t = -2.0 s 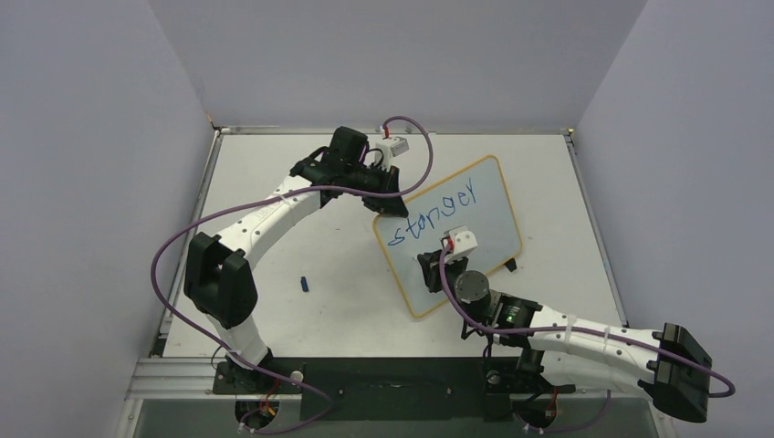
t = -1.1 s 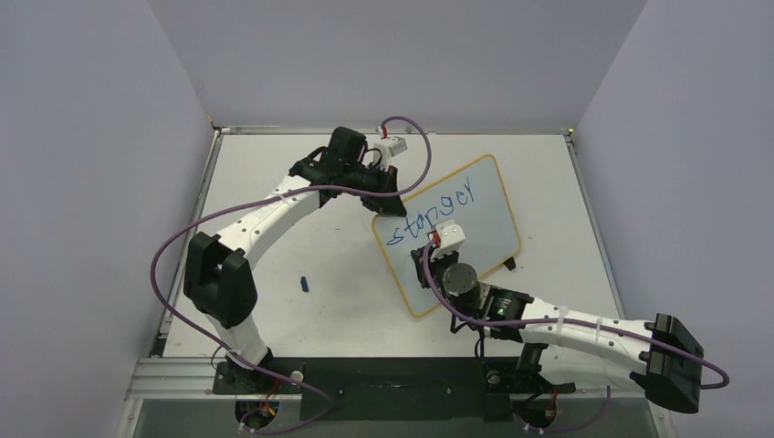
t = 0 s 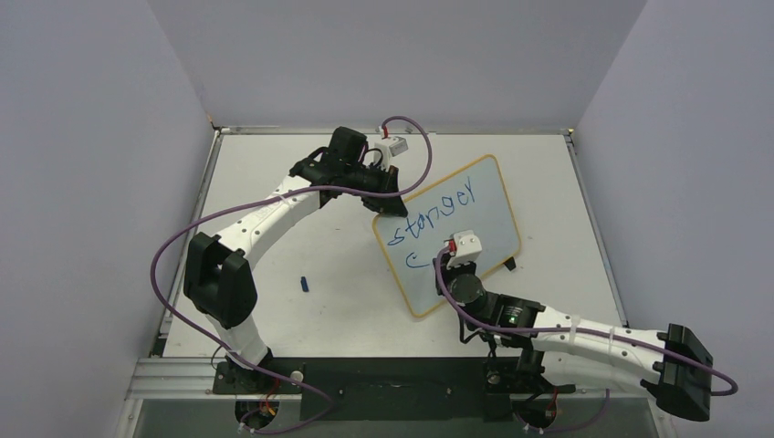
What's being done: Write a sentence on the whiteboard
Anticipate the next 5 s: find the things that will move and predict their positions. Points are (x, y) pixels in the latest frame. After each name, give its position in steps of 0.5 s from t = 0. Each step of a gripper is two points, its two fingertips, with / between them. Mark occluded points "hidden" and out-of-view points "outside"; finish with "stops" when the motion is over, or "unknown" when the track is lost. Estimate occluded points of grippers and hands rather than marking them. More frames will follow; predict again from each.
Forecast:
white marker pen: (441, 269) (450, 255) (440, 253) (434, 249) (433, 256) (441, 257) (438, 246) (444, 255) (451, 252) (453, 244) hidden
robot's right gripper: (435, 259)/(439, 258) (446, 243)/(450, 242) (435, 241)/(439, 240) (428, 241)/(432, 240) (427, 248)/(431, 247) (437, 249)/(441, 248) (434, 237)/(438, 236) (440, 246)/(444, 246) (450, 244)/(454, 243) (452, 233)/(456, 233) (444, 229)/(448, 229)

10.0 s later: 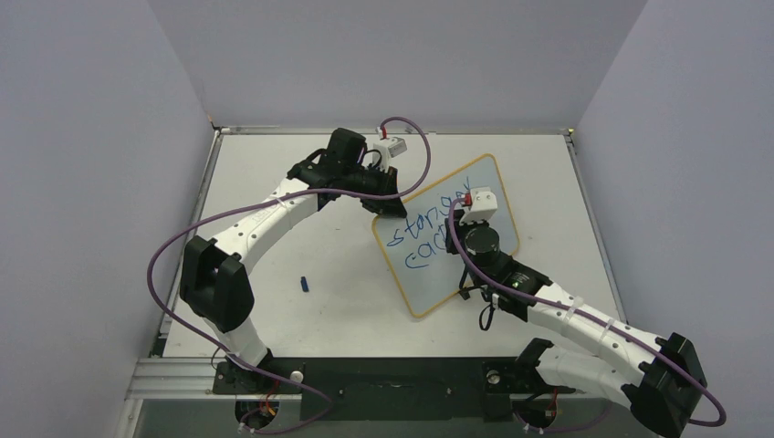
white marker pen: hidden hidden (464, 244) (455, 227) (446, 219) (447, 222) (452, 228) (461, 229) (467, 243) (461, 265) (449, 279)
robot's right gripper: (448, 219)/(452, 218) (456, 224)/(460, 223) (462, 237)/(466, 237) (448, 216)/(452, 215) (440, 212)/(444, 212) (440, 212)/(443, 212) (447, 220)/(451, 220) (456, 221)/(460, 221) (462, 240)/(466, 240) (458, 259)/(461, 259) (441, 272)/(444, 270)

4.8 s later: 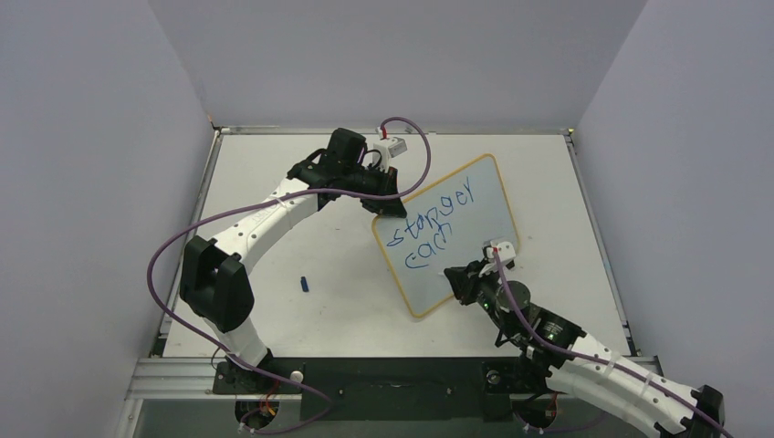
white marker pen: (453, 277) (440, 284) (428, 295) (427, 294) (428, 294) (427, 294) (426, 293) (422, 291) (419, 296) (424, 302) hidden
robot's right gripper: (446, 270)/(449, 269) (434, 276)/(438, 275) (418, 290)/(421, 288) (420, 287)/(424, 285) (422, 287)/(425, 285) (422, 286)/(425, 284) (421, 285)/(425, 283) (417, 283)/(420, 281) (412, 288)/(415, 286) (421, 293)/(424, 292) (420, 267)/(424, 265)

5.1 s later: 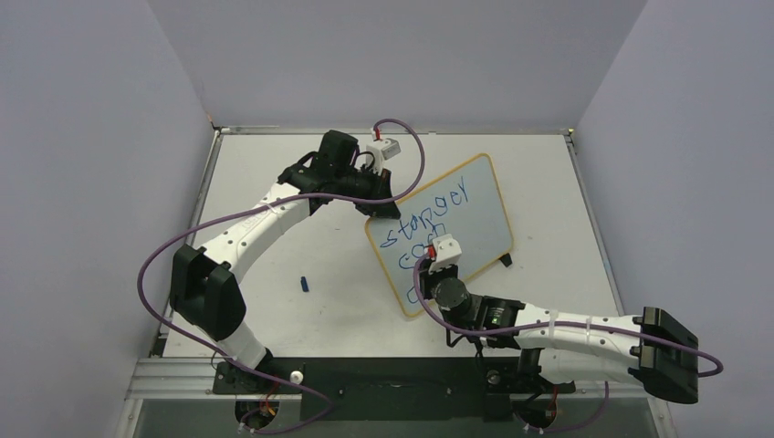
white marker pen: hidden hidden (431, 289) (448, 279) (449, 277) (449, 275) (448, 277) (446, 281) (444, 284) (452, 276) (449, 267)
robot's right gripper: (419, 262)/(422, 261) (420, 266)/(424, 265) (427, 282)/(431, 280) (445, 270)/(448, 269) (453, 261)/(456, 261) (445, 264)/(448, 264) (441, 263)/(445, 263) (436, 265)/(439, 265) (441, 274)/(444, 275) (452, 261)/(455, 261) (445, 255)/(448, 255)

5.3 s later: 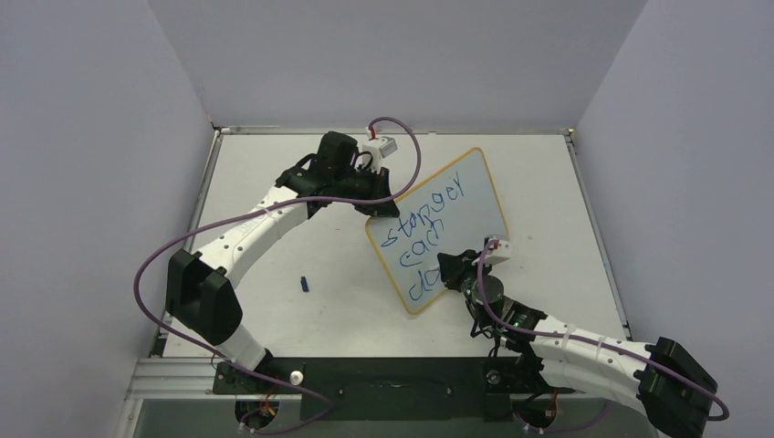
white marker pen: (444, 267) (454, 273) (462, 272) (466, 263) (463, 256) (461, 256) (462, 259) (468, 259) stops
robot's right gripper: (440, 254)/(443, 254) (450, 260)/(453, 261) (460, 264)/(463, 264) (463, 249)/(467, 250) (461, 240)/(465, 241) (458, 238)/(462, 239) (459, 246)/(462, 247) (463, 247)/(467, 248) (466, 237)/(470, 238) (465, 235)/(468, 235) (466, 241)/(469, 242)

